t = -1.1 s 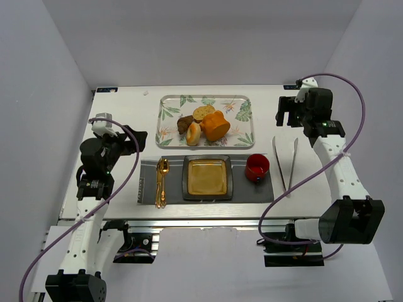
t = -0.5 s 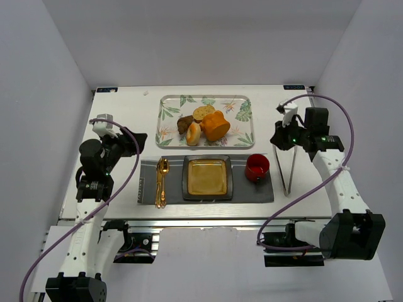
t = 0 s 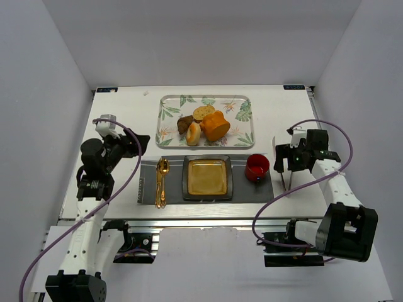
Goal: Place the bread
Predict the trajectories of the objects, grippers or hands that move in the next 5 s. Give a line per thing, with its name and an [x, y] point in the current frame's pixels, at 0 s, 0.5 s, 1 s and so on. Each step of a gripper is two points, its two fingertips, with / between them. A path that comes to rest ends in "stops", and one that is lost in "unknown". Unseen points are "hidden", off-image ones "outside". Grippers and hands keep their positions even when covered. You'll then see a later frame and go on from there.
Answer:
metal tongs: [286, 165] [286, 165] [286, 164] [286, 163] [286, 122] [267, 112] [250, 122] [246, 123] stops
robot's right gripper: [275, 167]/[293, 165] [279, 171]/[297, 169] [279, 171]/[296, 169] [285, 168]/[289, 167] [286, 128]/[289, 127] [263, 120]/[269, 117] [251, 130]/[256, 124] [249, 131]/[251, 121] [249, 132]/[250, 122] [249, 129]/[249, 124] [251, 126]/[251, 124]

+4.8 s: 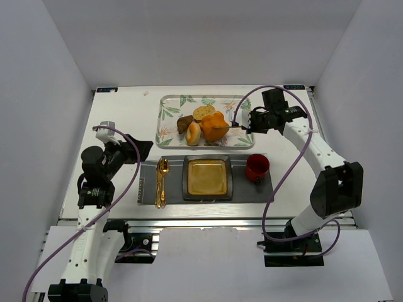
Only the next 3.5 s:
metal tongs: [243, 126] [244, 123] [241, 169] [240, 172] [244, 170] [264, 151] [290, 148] [290, 152]
large orange bread: [214, 126] [211, 119] [207, 172] [207, 177] stops
small bagel: [193, 134] [201, 136] stops
robot's right gripper: [249, 127]/[249, 126] [252, 126]/[253, 123] [251, 171]/[251, 168] [251, 178]/[251, 168] [258, 179]/[258, 168] [271, 152]/[275, 148] [289, 151]/[296, 151] [283, 158]/[300, 157]

